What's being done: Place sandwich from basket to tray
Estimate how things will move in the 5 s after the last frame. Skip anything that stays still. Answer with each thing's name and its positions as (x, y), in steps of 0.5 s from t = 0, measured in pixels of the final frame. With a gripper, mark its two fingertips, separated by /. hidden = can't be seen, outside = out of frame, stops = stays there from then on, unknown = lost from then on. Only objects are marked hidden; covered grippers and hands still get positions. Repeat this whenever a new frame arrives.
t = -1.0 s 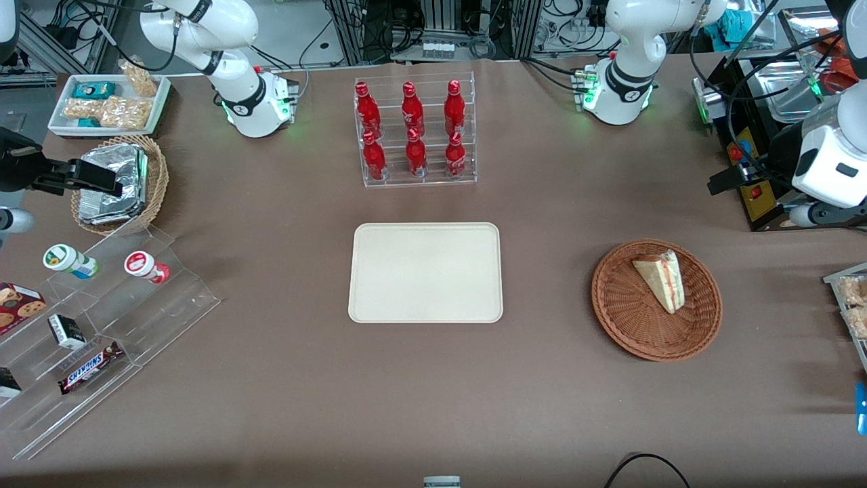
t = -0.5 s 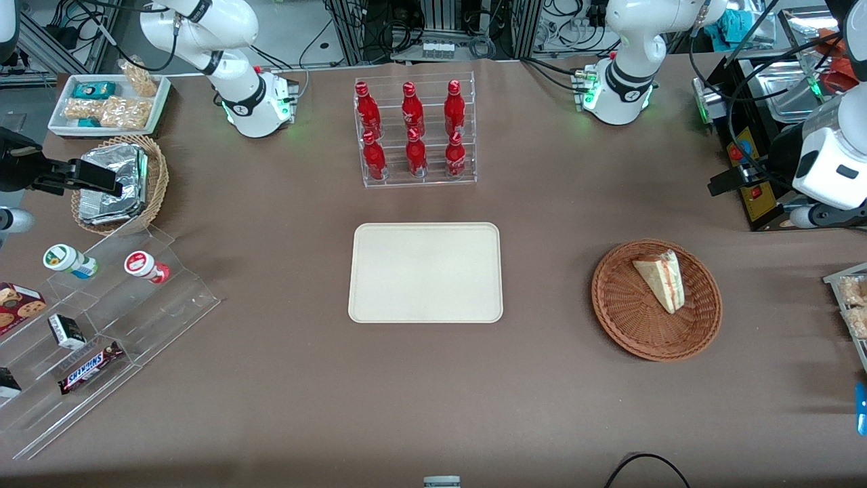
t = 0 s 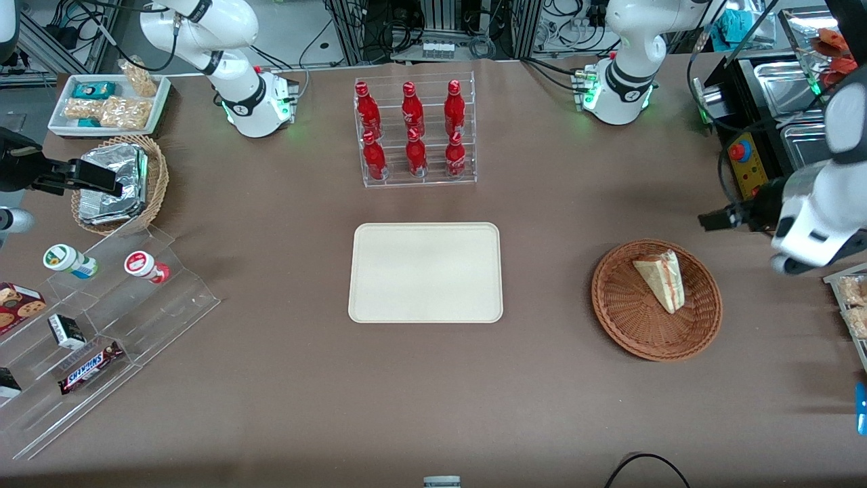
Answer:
wedge sandwich: (661, 279) (661, 279) (661, 279) (661, 279) (661, 280) (651, 278) (626, 266) (590, 252) (507, 249) (460, 264) (449, 264)
gripper: (702, 221)/(746, 205) (670, 258)/(706, 239) (657, 265)/(688, 246) (653, 272)/(682, 253) (648, 277)/(675, 259) (651, 276)/(662, 268) (657, 276)/(662, 272) (588, 232)/(594, 230) (501, 222)/(511, 221) (452, 247)/(463, 247) (432, 247)/(445, 246)

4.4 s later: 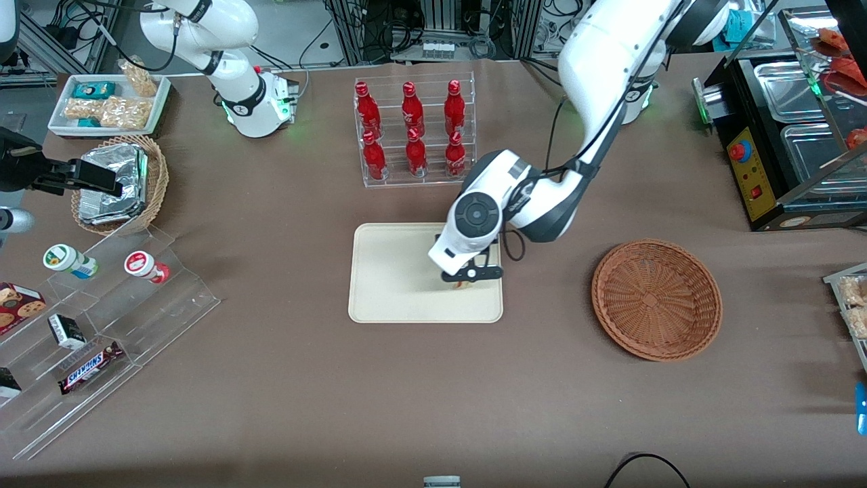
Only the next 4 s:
wedge sandwich: (462, 264) (451, 264) (439, 263) stops
gripper: (458, 246)/(469, 245) (433, 246)/(447, 244) (422, 253)/(448, 250) (436, 258)/(474, 252) (569, 240)/(616, 228) (702, 183)/(755, 173) (701, 176)/(755, 167) (698, 179)/(752, 170) (692, 180)/(745, 173)

